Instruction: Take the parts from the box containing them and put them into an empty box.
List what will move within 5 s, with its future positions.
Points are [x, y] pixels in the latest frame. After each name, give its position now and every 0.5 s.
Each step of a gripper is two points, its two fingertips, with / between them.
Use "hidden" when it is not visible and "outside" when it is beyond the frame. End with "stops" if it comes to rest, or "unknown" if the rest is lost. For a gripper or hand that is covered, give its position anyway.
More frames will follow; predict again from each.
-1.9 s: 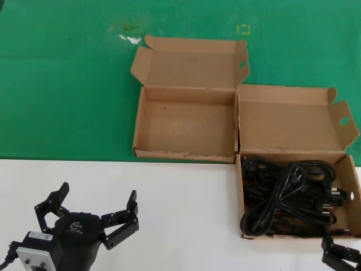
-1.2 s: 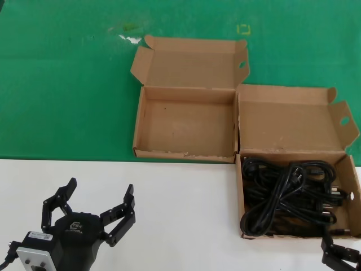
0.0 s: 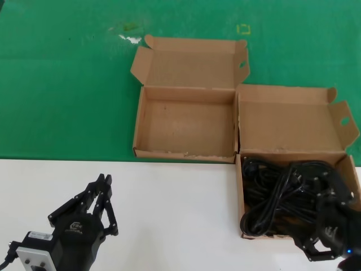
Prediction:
right gripper: [277, 224]/[300, 171] [274, 221]/[290, 174] [271, 219]/[279, 177] [271, 214]/[275, 185] [273, 207]/[276, 197] [276, 200]/[278, 195] [278, 201]/[281, 192] [271, 218]/[277, 204] [267, 223]/[274, 199] [266, 220]/[271, 195] [265, 211]/[268, 201]

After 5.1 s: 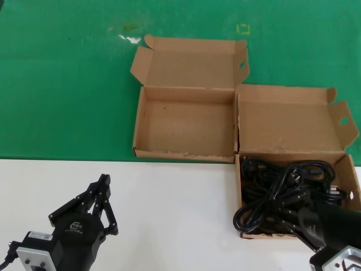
coiled black power cable: [270, 198] [270, 197] [270, 196] [270, 195] [271, 195] [271, 195] [270, 194] [270, 186] [269, 157] [245, 111] [214, 105]
right gripper: [265, 209]/[267, 202] [268, 205]/[269, 190] [272, 201]/[270, 177] [271, 205]/[272, 178] [269, 211]/[273, 181] [267, 216]/[274, 184] [262, 207]/[267, 185] [263, 195]/[266, 186] [261, 167]/[263, 159] [238, 119]/[241, 111] [208, 112]/[211, 103]

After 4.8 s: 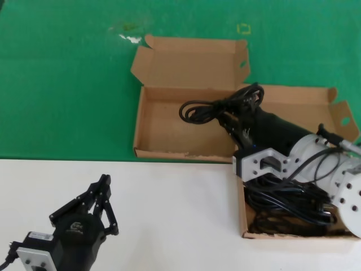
coiled black power cable: [222, 106] [202, 104] [187, 133] [182, 142] [179, 150] stops
left gripper: [104, 175]/[108, 176] [104, 175]/[108, 176] [104, 175]/[108, 176] [104, 175]/[108, 176] [104, 175]/[108, 176] [99, 175]/[112, 176] [90, 176]/[118, 179] [75, 180]/[127, 186] [65, 186]/[130, 193] [61, 189]/[129, 196] [59, 191]/[127, 198]
right gripper: [215, 113]/[218, 104] [198, 111]/[201, 102] [201, 122]/[198, 97] [220, 118]/[222, 78] [238, 113]/[245, 58] [241, 117]/[255, 62] [244, 130]/[267, 75] [253, 153]/[294, 104] [268, 176]/[323, 138] [292, 202]/[351, 174] [315, 222]/[360, 196]

